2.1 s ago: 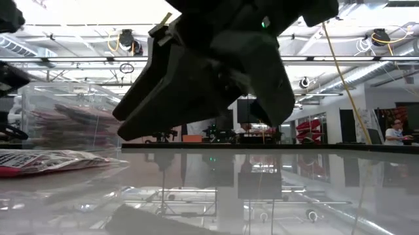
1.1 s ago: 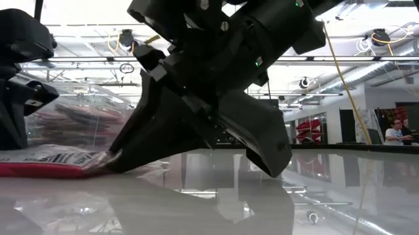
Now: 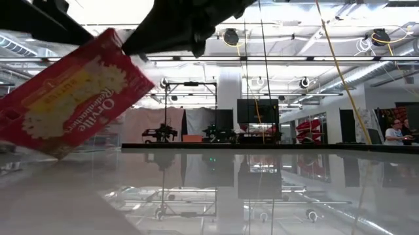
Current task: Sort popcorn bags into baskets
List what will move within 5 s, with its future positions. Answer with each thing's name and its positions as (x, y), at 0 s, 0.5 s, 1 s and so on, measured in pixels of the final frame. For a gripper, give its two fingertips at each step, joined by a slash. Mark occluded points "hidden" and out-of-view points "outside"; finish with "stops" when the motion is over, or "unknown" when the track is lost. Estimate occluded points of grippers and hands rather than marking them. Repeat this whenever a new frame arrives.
red popcorn bag: (69, 96) (88, 92) (92, 68) (97, 72) (108, 88) (153, 88) (188, 19) hidden hidden hidden hidden
robot's left gripper: (92, 39)/(56, 27) (112, 82)/(105, 84) (108, 60)/(106, 60) (109, 65)/(105, 64) (122, 67)/(116, 64) (124, 52)/(117, 45) (125, 57)/(121, 50) (129, 3)/outside outside outside outside
robot's right gripper: (128, 51)/(128, 51) (128, 50)/(128, 50) (147, 24)/(150, 28) (133, 27)/(151, 42) (133, 62)/(135, 63) (172, 66)/(172, 66) outside outside outside outside outside

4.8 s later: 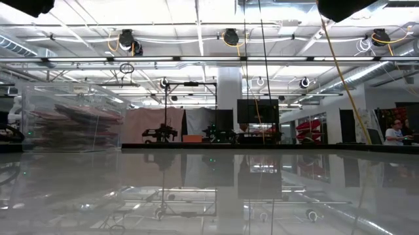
red popcorn bag: hidden hidden hidden hidden (100, 33) (93, 66) (90, 84) (89, 96) (89, 110) stops
robot's left gripper: outside outside outside outside (93, 33)/(93, 32) (86, 63)/(86, 63) (82, 78)/(84, 78) (75, 77)/(80, 79) (79, 75)/(85, 77) (76, 85)/(84, 86) (84, 105)/(92, 108)
robot's right gripper: outside outside outside (193, 6)/(205, 15) (198, 37)/(205, 46) stops

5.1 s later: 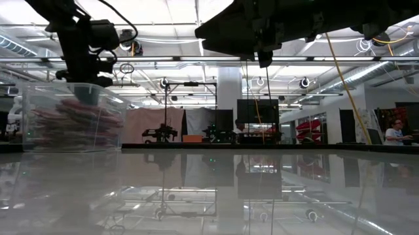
robot's left gripper: (87, 107)/(94, 110) (101, 85)/(107, 85) (95, 30)/(94, 28) (98, 41)/(98, 41) (102, 44)/(102, 44) (99, 53)/(99, 53) (97, 49)/(97, 49) (95, 51)/(94, 51) (95, 52)/(94, 52) (95, 53)/(94, 53) (99, 57)/(99, 57)
robot's right gripper: (197, 36)/(203, 46) (197, 39)/(203, 48) (212, 14)/(215, 19) (264, 30)/(264, 31) (292, 55)/(292, 55) (308, 69)/(308, 69) (315, 70)/(315, 70) (330, 51)/(330, 51) (339, 45)/(339, 45) (332, 60)/(332, 60) (329, 60)/(329, 60)

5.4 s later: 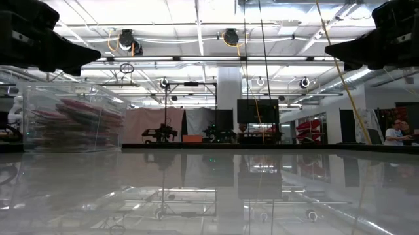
robot's left gripper: (99, 56)/(99, 56) (106, 62)/(105, 62) (99, 53)/(99, 53) stops

